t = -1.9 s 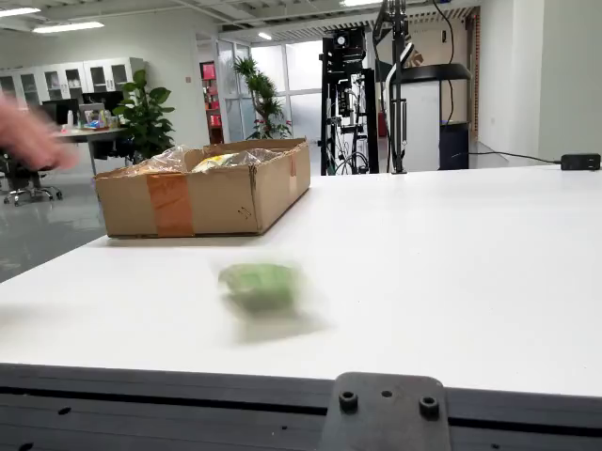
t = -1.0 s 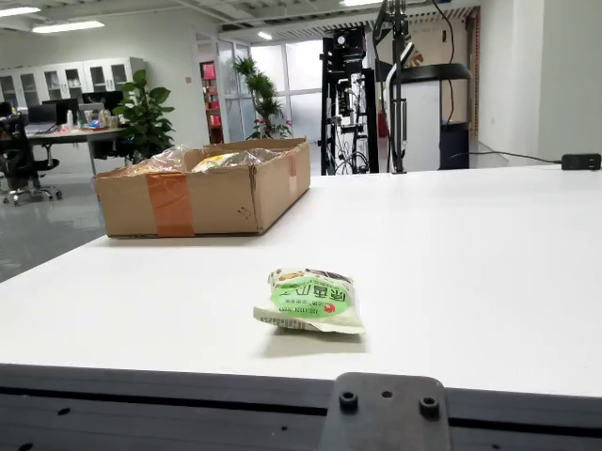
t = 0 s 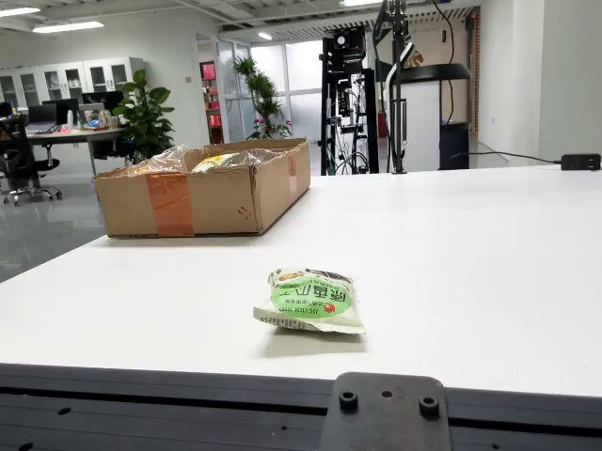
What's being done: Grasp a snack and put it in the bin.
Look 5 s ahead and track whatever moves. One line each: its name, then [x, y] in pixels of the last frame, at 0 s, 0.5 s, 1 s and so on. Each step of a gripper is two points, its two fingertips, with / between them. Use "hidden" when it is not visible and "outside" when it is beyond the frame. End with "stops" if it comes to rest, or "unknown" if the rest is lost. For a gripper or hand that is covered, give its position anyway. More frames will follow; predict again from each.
red robot gripper: outside outside [280, 26]/[289, 23] [246, 116]/[308, 88] [233, 175]/[322, 145] [252, 189]/[346, 157] [282, 227]/[375, 201] [276, 252]/[363, 232] [261, 267]/[347, 248] [258, 284]/[347, 265] [262, 302]/[352, 286]

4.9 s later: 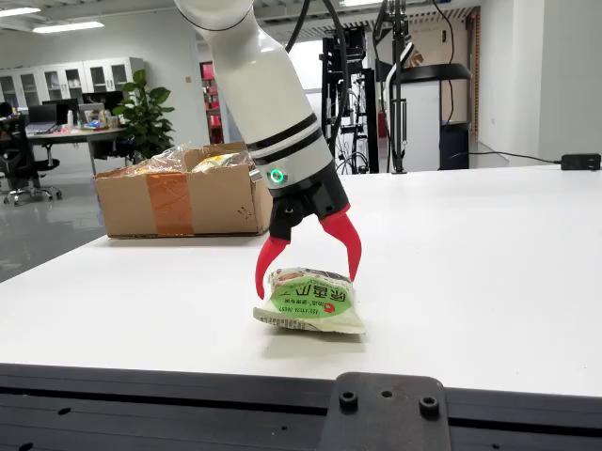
green snack packet: [309, 302] [309, 302] [307, 302] [327, 257] [314, 157] [298, 81] [269, 49] [231, 44] [226, 118] [231, 165] [231, 165]
red robot gripper: [262, 300]/[352, 282] [261, 311]/[352, 301] [260, 312]/[343, 303] [293, 267]/[349, 245] [295, 175]/[330, 145] [291, 103]/[308, 70] [268, 69]/[276, 41] [233, 62]/[236, 39] [209, 76]/[220, 52] [213, 64]/[225, 46] [238, 34]/[245, 23]

